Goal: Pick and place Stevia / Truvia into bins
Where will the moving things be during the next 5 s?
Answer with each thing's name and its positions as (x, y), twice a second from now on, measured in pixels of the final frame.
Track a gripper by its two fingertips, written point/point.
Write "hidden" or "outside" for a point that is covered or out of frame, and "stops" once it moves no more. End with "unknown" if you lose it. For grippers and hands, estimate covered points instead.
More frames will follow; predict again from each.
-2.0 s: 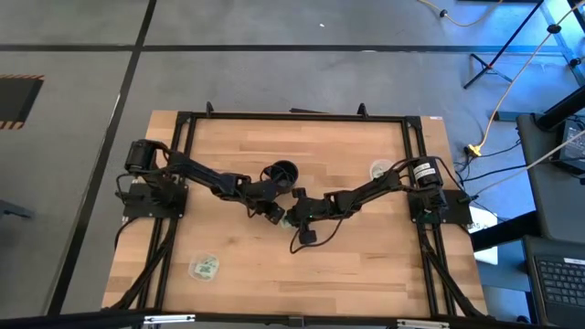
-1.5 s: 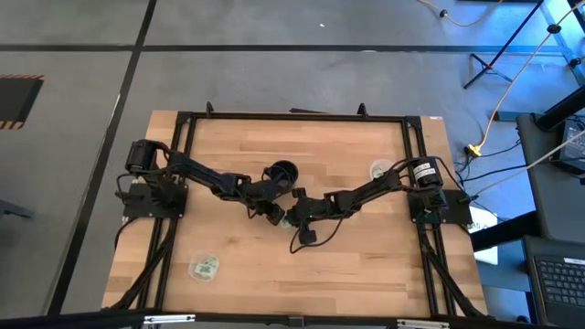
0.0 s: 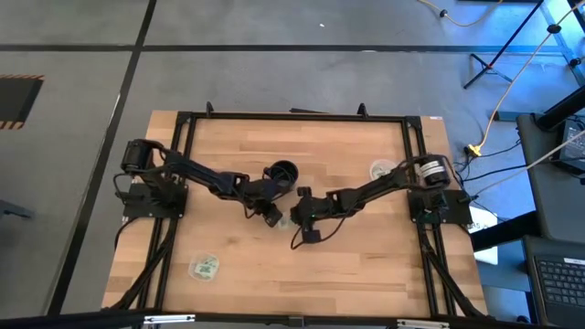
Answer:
green and white sweetener packet: (282, 223) (251, 235) (220, 247) (216, 252) (212, 258) (209, 263) stops
robot's left gripper: (280, 215)/(280, 215) (259, 209)/(259, 209) (219, 238)/(219, 239) (206, 252)/(206, 252) (206, 258)/(206, 259) (206, 257)/(207, 260) (204, 256)/(205, 260) (223, 215)/(223, 217) (229, 184)/(230, 187) (229, 162)/(230, 165) (216, 142)/(217, 145)
robot's right gripper: (290, 219)/(290, 217) (314, 205)/(314, 198) (334, 198)/(335, 190) (331, 198)/(333, 190) (326, 197)/(327, 189) (326, 197)/(327, 189) (324, 197)/(325, 188) (346, 185)/(346, 176) (352, 182)/(350, 173) (381, 173)/(379, 164) (406, 172)/(404, 162)

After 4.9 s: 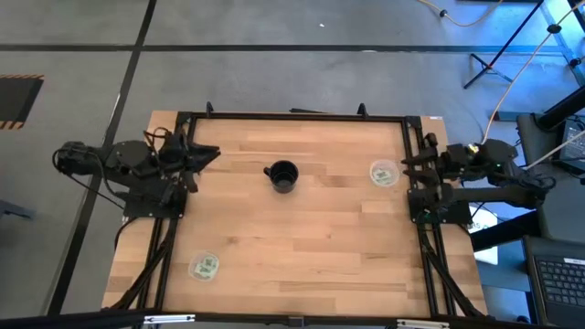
robot's left gripper: (220, 148)/(221, 152) (202, 131)/(204, 134) (207, 143)/(208, 146) (214, 150)/(216, 153) (221, 152)/(222, 155) stops
robot's right gripper: (402, 172)/(400, 163) (409, 172)/(407, 163) (409, 173)/(407, 163) (408, 174)/(406, 165) (406, 175)/(404, 166) (397, 175)/(396, 166) (378, 177)/(378, 169) (371, 178)/(372, 170) stops

